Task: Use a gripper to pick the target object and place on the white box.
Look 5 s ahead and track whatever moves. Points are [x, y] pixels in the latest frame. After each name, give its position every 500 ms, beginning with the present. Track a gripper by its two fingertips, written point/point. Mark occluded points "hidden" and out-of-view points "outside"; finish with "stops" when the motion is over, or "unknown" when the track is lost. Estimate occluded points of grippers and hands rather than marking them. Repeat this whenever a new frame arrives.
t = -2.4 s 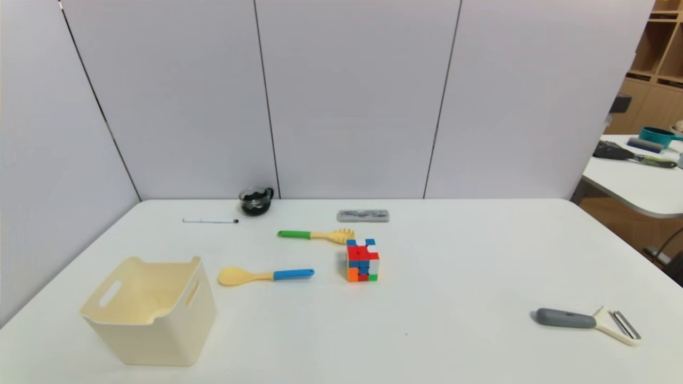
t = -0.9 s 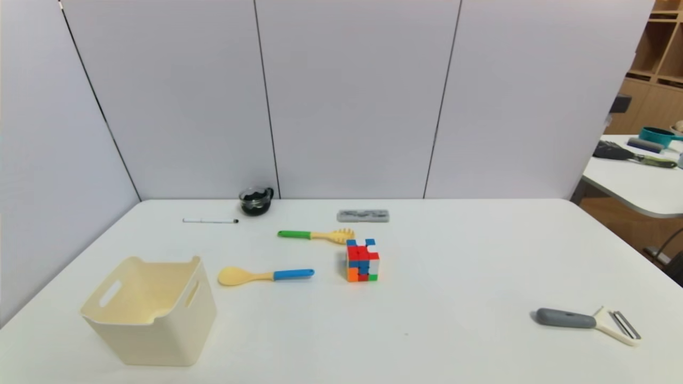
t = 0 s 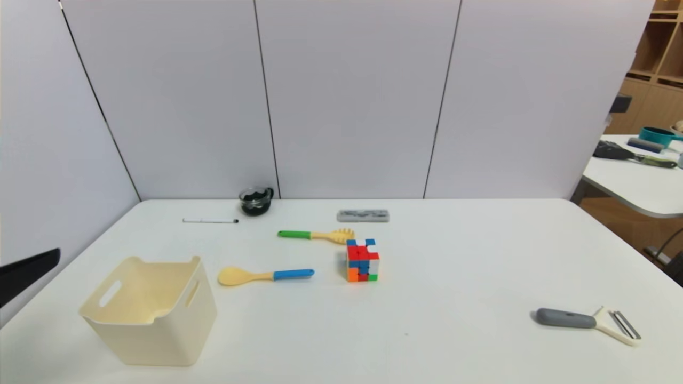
robot's left gripper: outside/[57, 248] [170, 143]/[214, 176] [291, 147]/[321, 175] [341, 160]/[365, 184] [350, 167]/[375, 185] [350, 181]/[375, 199] [350, 191]/[374, 209] [349, 201]/[372, 219] stops

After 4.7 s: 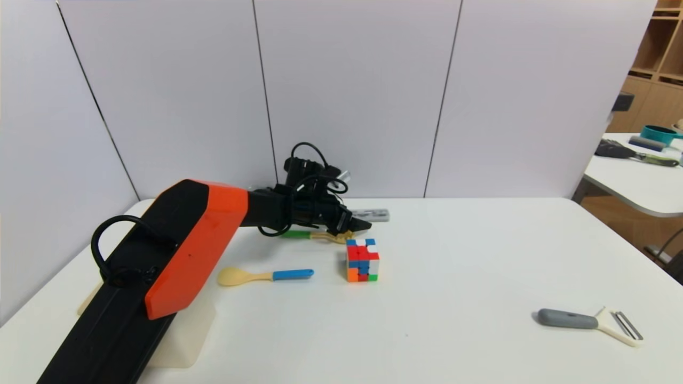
flat gray plastic case: [363, 215] [363, 215] [363, 215] [363, 215] [364, 215] [365, 209] [363, 197] [360, 185] [339, 160] [249, 148] [176, 174]
robot's left gripper: [347, 206]/[371, 223] [347, 206]/[370, 223] [346, 208]/[369, 225] [344, 207]/[367, 225] [346, 209]/[364, 223] [352, 212]/[359, 218] [352, 205]/[360, 211] [348, 186]/[357, 192] [320, 162]/[330, 169] [216, 147]/[229, 156] [122, 172]/[138, 181]

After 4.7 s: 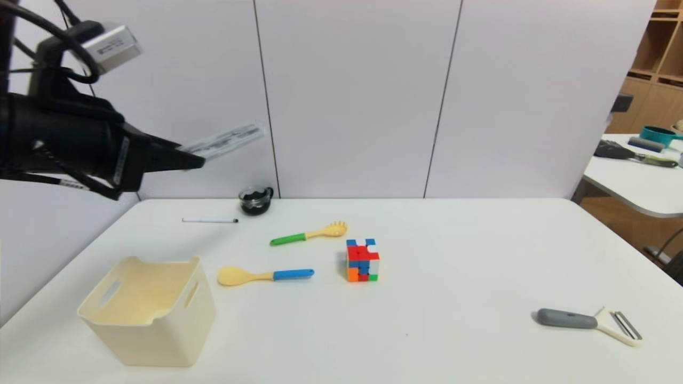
flat gray plastic case: [219, 144] [155, 189] [117, 225] [118, 248] [120, 271] [134, 281] [146, 281] [147, 284] hidden hidden hidden
robot's left gripper: [174, 149]/[189, 158] [102, 188]/[119, 197] [69, 225]/[86, 234] [61, 263]/[77, 272] [79, 275]/[96, 283] [111, 272]/[126, 278] [123, 273]/[137, 279] [122, 272]/[137, 278] [115, 269]/[146, 282] [103, 228]/[145, 247] [69, 181]/[125, 209]

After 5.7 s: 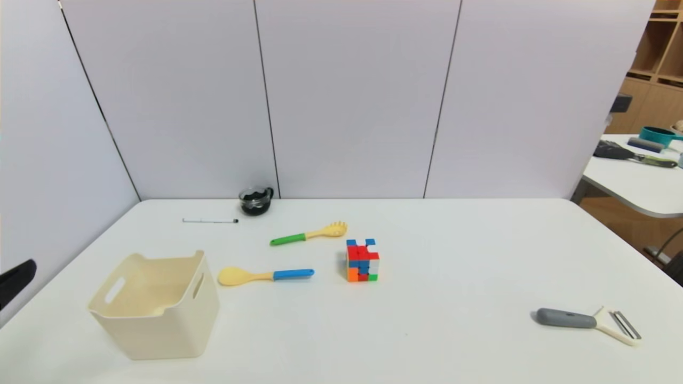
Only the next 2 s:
robot's left gripper: outside/[22, 274] outside/[40, 373] outside outside outside

